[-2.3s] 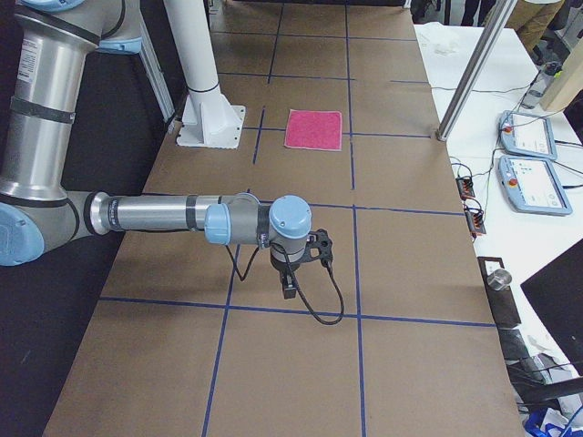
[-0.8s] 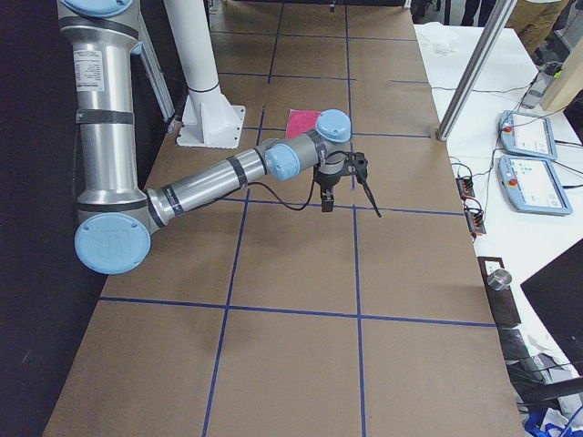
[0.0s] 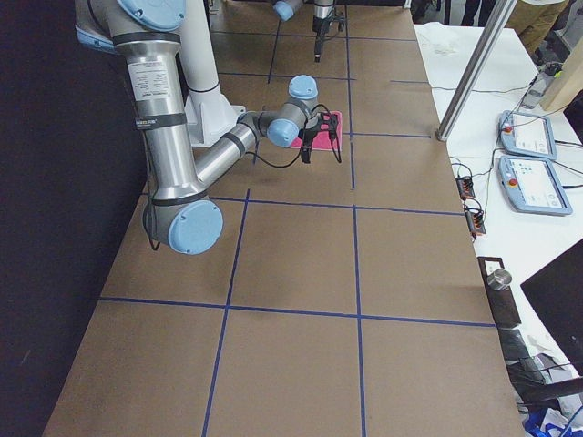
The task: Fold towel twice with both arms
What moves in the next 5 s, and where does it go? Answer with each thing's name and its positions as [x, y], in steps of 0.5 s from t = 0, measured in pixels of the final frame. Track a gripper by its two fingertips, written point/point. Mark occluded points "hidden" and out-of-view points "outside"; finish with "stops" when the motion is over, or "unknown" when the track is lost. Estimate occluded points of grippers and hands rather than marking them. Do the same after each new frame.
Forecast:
robot's left gripper: [320, 54]/[318, 62] [301, 76]/[300, 86] [293, 93]/[294, 102] [293, 105]/[296, 111] [294, 108]/[296, 113] stops
robot's right gripper: [311, 143]/[308, 163] [298, 128]/[294, 146] [293, 120]/[288, 136] [293, 120]/[287, 136] [292, 121]/[287, 137] [292, 121]/[287, 137] [292, 121]/[287, 138] [291, 122]/[286, 138] [293, 128]/[284, 141] [292, 133]/[284, 143] [292, 141]/[285, 148]

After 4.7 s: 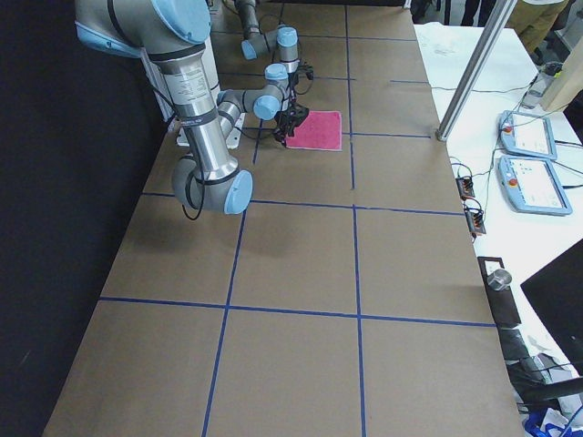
robot's left gripper: [292, 111]/[292, 111] [292, 111]/[292, 111] [292, 111]/[292, 111] [292, 111]/[292, 111] [292, 111]/[292, 111] [291, 108]/[291, 108] [290, 93]/[290, 93] [294, 95]/[294, 95] [304, 103]/[304, 103] [313, 108]/[313, 108] [319, 108]/[319, 108]
robot's right gripper: [292, 136]/[284, 145] [292, 141]/[286, 148] [291, 142]/[286, 148] [291, 143]/[287, 148] [288, 144]/[288, 144] [287, 135]/[287, 135] [284, 125]/[284, 125] [288, 130]/[288, 130] [301, 134]/[301, 134] [315, 138]/[315, 138] [323, 140]/[323, 140]

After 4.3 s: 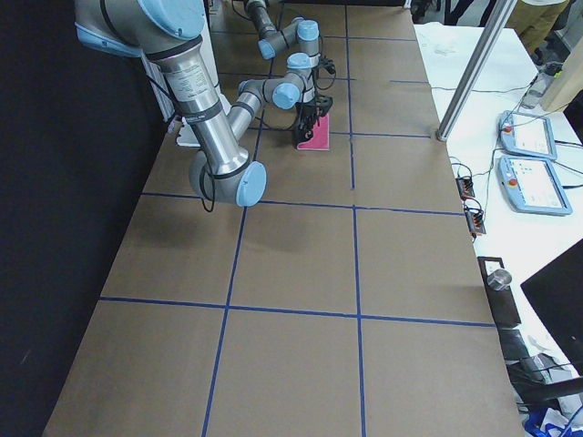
robot's left gripper: [311, 107]/[311, 107] [316, 109]/[316, 109] [321, 108]/[321, 108] [322, 108]/[324, 111] [321, 99]/[326, 108] [313, 97]/[317, 106] [306, 106]/[309, 113] [306, 109]/[309, 115] [306, 110]/[309, 115] [307, 113]/[308, 114] [313, 108]/[313, 108]
robot's right gripper: [310, 137]/[310, 137] [322, 140]/[322, 140] [325, 143]/[325, 143] [327, 143]/[325, 146] [334, 138]/[329, 149] [336, 142]/[335, 158] [333, 146]/[335, 163] stops

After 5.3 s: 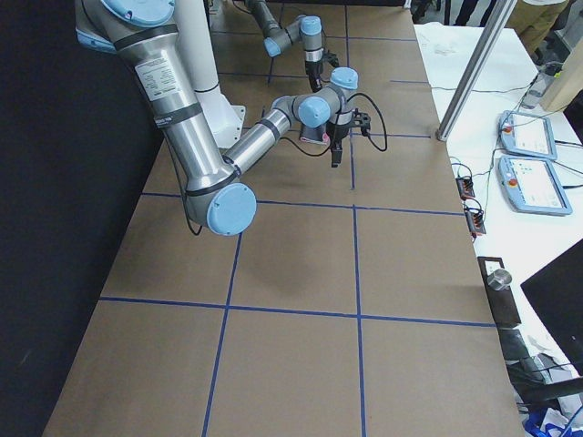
pink and grey towel: [315, 125] [315, 126] [317, 127] [321, 130] [326, 132] [328, 135] stops
robot's left gripper: [316, 102]/[316, 102] [314, 107]/[314, 107] [312, 119]/[312, 119] [317, 133]/[317, 134] [327, 134]/[327, 134] [339, 131]/[340, 132] [339, 123]/[347, 131] [337, 102]/[342, 114] [345, 63]/[341, 73] [350, 23]/[344, 31] [340, 5]/[335, 12]
robot's right gripper: [332, 149]/[334, 166] [332, 149]/[334, 166] [331, 151]/[333, 168] [331, 153]/[333, 171] [333, 154]/[337, 172] [333, 154]/[337, 172] [332, 154]/[336, 173] [332, 161]/[338, 179] [336, 186]/[345, 207] [322, 228]/[333, 255] [299, 258]/[305, 288]

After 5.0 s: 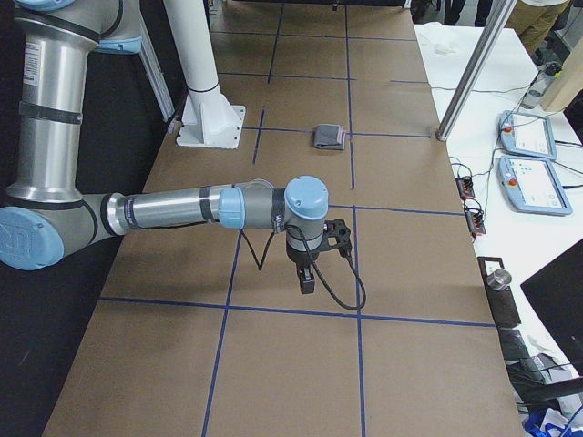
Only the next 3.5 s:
robot's left gripper: [340, 5]/[335, 12] outside/[320, 6] outside/[316, 3] stops
robot's right gripper: [299, 258]/[305, 288] [293, 267]/[297, 299] stops

